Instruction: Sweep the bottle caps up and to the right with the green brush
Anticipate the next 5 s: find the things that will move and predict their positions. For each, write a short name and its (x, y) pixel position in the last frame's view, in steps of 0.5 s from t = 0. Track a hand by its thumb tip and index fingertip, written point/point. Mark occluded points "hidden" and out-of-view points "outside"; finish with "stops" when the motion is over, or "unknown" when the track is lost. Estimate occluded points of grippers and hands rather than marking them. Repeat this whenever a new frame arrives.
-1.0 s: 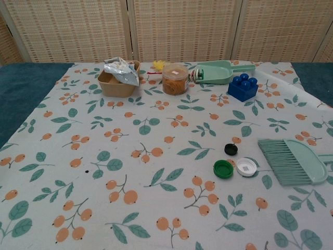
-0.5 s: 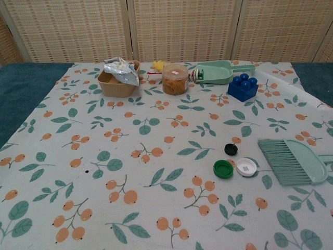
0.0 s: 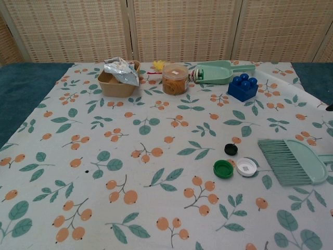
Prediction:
green hand brush: (298, 161) (298, 161) (298, 161) (299, 162) (299, 163) (301, 147) (279, 131) (230, 156) (226, 165) (241, 160) (262, 150)
five-fingered robot hand: outside (332, 169)/(328, 140) (332, 171)/(326, 152) (332, 172)/(330, 158) (332, 172)/(330, 159) (332, 150)/(332, 138) (320, 116)/(309, 106) (267, 126)/(252, 118) (257, 137)/(244, 129) (269, 136)/(256, 128) (288, 129)/(275, 120)

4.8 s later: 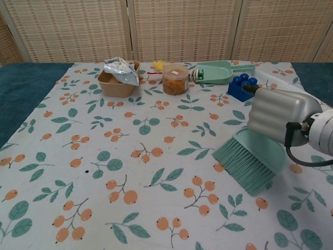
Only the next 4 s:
green hand brush: (254, 155) (274, 143) (290, 129) (306, 118) (317, 110) (314, 107) (264, 129) (237, 159) (234, 162)
black bottle cap: hidden (244, 138) hidden hidden hidden (288, 110) hidden hidden hidden
five-fingered robot hand: (281, 133)/(267, 125) (299, 121)/(286, 114) (314, 109)/(300, 102) (329, 99)/(315, 92) (331, 91)/(325, 84) (327, 92)/(326, 84) (299, 132)/(290, 120) (277, 165)/(267, 146) (296, 162)/(272, 125)

